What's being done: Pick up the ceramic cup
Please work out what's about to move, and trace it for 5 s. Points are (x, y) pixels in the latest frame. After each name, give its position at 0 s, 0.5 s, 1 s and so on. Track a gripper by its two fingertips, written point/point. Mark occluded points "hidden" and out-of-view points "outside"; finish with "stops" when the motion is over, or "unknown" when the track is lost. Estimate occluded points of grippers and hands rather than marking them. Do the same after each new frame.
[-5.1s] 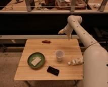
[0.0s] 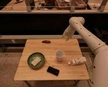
robot's right gripper: (66, 41)/(61, 38) (66, 43)/(60, 40) (65, 42)/(60, 39) (66, 42)/(60, 40) (65, 44)/(59, 41) (65, 44)/(59, 42) (65, 45)/(59, 43) (65, 46)/(59, 44) (66, 48)/(60, 46) (66, 51)/(60, 48) (65, 51)/(58, 48)

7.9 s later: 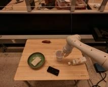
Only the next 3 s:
clear plastic cup: (60, 56) (60, 55) (57, 55) (58, 55) (59, 55) (60, 54) (60, 52)
robot's right gripper: (65, 57)/(60, 55) (65, 56)/(60, 54) (62, 55)/(59, 54) (62, 55)/(61, 55) (63, 54)/(63, 54) (63, 54)/(63, 54) (64, 52)/(63, 52)

